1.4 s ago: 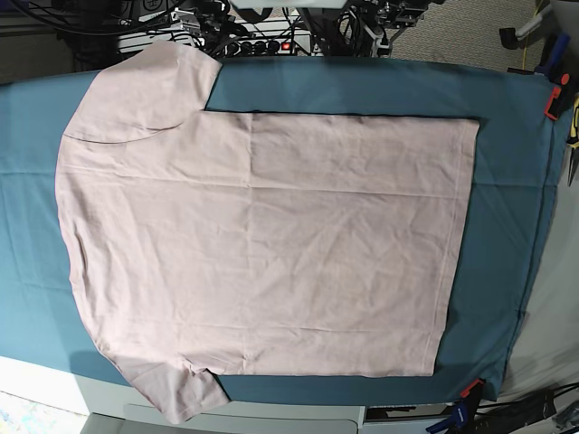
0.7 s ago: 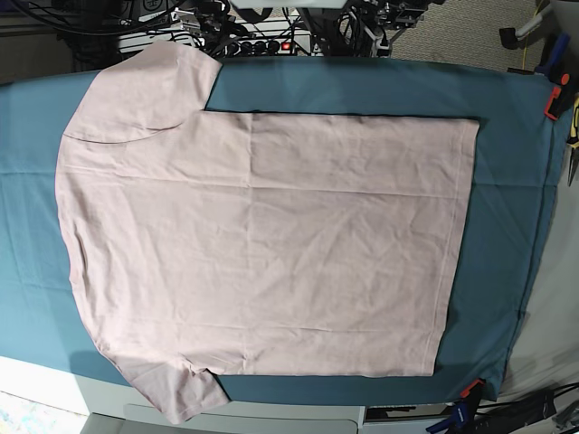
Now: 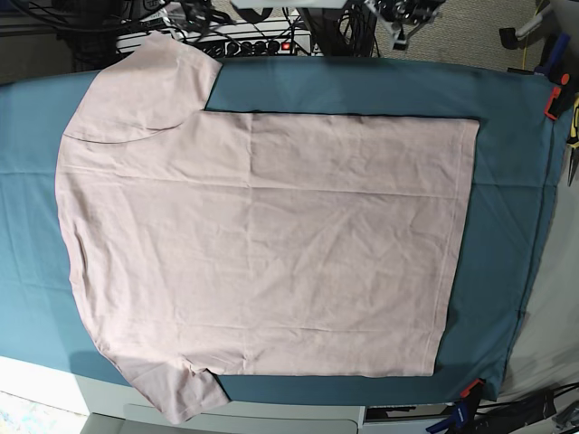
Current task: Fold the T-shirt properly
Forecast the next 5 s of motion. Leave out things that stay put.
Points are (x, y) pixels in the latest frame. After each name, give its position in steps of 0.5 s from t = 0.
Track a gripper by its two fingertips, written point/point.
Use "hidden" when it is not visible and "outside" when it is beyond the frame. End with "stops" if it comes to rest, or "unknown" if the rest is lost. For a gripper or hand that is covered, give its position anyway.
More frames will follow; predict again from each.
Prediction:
robot's left gripper: (391, 16)/(387, 15) outside outside (480, 75)/(476, 72) (465, 76)/(461, 73) (461, 73)/(454, 66) (465, 78)/(458, 71) (467, 91)/(459, 84) (484, 109)/(470, 100) (517, 133)/(501, 131) (496, 132)/(482, 131)
robot's right gripper: (204, 17)/(203, 17) outside (87, 11)/(86, 11) (41, 73)/(41, 73) (56, 98)/(56, 98) (48, 108)/(48, 108) (54, 104)/(50, 91) (105, 111)/(100, 99) (114, 97)/(114, 97) stops

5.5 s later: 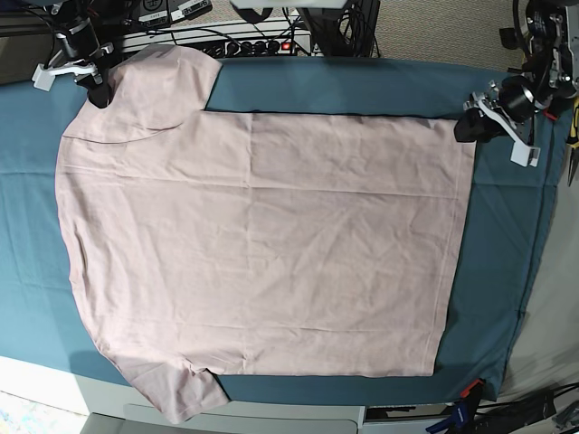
pale pink T-shirt: (251, 235) (251, 235) (251, 231) (249, 221) (252, 201) (250, 180) (247, 171) (246, 174) (246, 181) (246, 190) (246, 199)
robot's left gripper: (475, 141)/(460, 140) (458, 137)/(452, 137) (463, 133)/(462, 133) (465, 112)/(463, 112) (477, 84)/(475, 84) (469, 54)/(467, 53) (459, 34)/(458, 34) (452, 35)/(450, 35) (445, 74)/(444, 73) (456, 134)/(454, 133) (467, 157)/(465, 156)
robot's right gripper: (115, 97)/(115, 97) (115, 97)/(114, 97) (117, 86)/(117, 86) (95, 78)/(95, 78) (99, 56)/(98, 56) (88, 28)/(87, 28) (87, 16)/(87, 16) (92, 22)/(92, 22) (89, 78)/(88, 78) (77, 132)/(76, 132) (113, 167)/(112, 167)

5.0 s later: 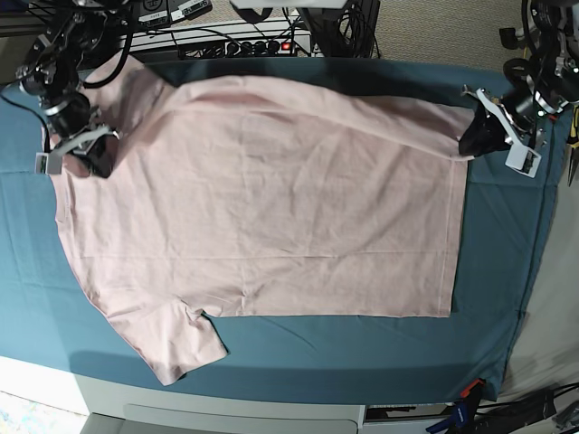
pale pink T-shirt: (246, 199) (246, 209) stops
robot's left gripper: (467, 157)/(465, 156) (480, 170)/(478, 169) (481, 178)/(480, 178) (482, 178)/(480, 178) (488, 179)/(476, 174) (499, 183)/(476, 176) stops
robot's right gripper: (113, 167)/(112, 167) (84, 175)/(84, 175) (88, 182)/(87, 182) (93, 177)/(92, 177) (87, 176)/(86, 175) (66, 171)/(47, 161) (65, 95)/(50, 85) (98, 89)/(92, 78) (86, 67)/(76, 58) (76, 101)/(67, 91) (72, 107)/(68, 95)

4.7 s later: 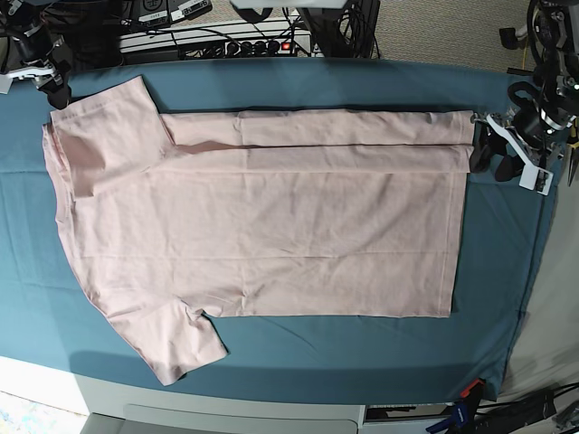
robot's left gripper: (499, 181)/(476, 173) (499, 181)/(476, 173) (499, 181)/(476, 173) (499, 181)/(476, 173) (500, 181)/(476, 173) (500, 181)/(477, 172) (500, 181)/(477, 172) (500, 179)/(477, 170) (489, 176)/(467, 168) (487, 173)/(465, 165) (488, 130)/(468, 124)
robot's right gripper: (72, 100)/(63, 90) (77, 109)/(74, 98) (80, 104)/(79, 100) (84, 117)/(84, 117) (106, 168)/(106, 167) (115, 235)/(115, 235) (125, 246)/(115, 240) (68, 211)/(53, 206) (33, 138)/(25, 125) (64, 142)/(62, 132) (69, 135)/(69, 134)

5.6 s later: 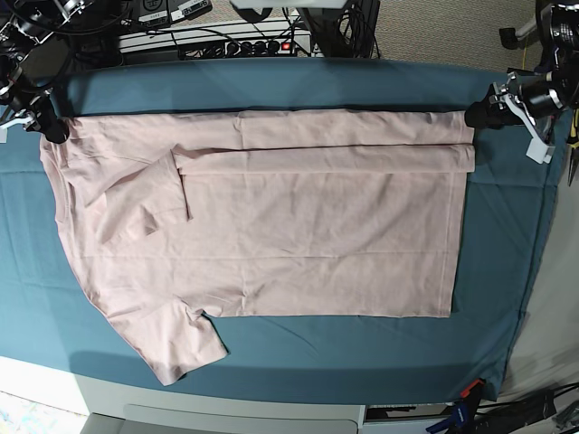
pale pink T-shirt: (251, 217) (251, 217) (251, 217) (251, 217) (251, 209) (250, 195) (250, 187) (250, 180) stops
robot's left gripper: (488, 130)/(473, 128) (477, 129)/(463, 127) (474, 132)/(460, 131) (463, 134)/(463, 133) (473, 115)/(472, 115) (480, 102)/(479, 102) (479, 93)/(478, 93) (482, 93)/(471, 89) (548, 131)/(534, 127) (569, 211)/(552, 204) (566, 202)/(549, 196)
robot's right gripper: (70, 135)/(69, 134) (70, 135)/(69, 134) (70, 135)/(69, 134) (70, 135)/(69, 134) (61, 134)/(61, 133) (62, 104)/(61, 103) (64, 85)/(63, 84) (63, 91)/(61, 85) (10, 117)/(10, 111) (21, 248)/(15, 242) (90, 298)/(82, 290)

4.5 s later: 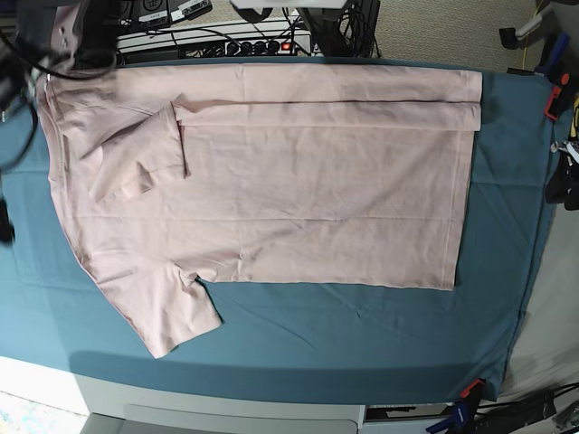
robot's left gripper: (569, 210)/(552, 204) (566, 202)/(549, 196) (567, 202)/(549, 196) (567, 202)/(550, 196) (567, 202)/(550, 196) (562, 208)/(545, 205) (505, 272)/(491, 276) (469, 280)/(457, 288) (445, 280)/(434, 287) (440, 286)/(439, 286) (452, 289)/(452, 289)
robot's right gripper: (18, 238)/(13, 231) (88, 300)/(80, 293) (79, 252)/(71, 246) (86, 248)/(79, 243) (103, 258)/(93, 252) (99, 256)/(98, 255) (104, 256)/(103, 256) (103, 256)/(103, 255) (104, 257)/(103, 257) (95, 262)/(94, 262) (76, 248)/(75, 248)

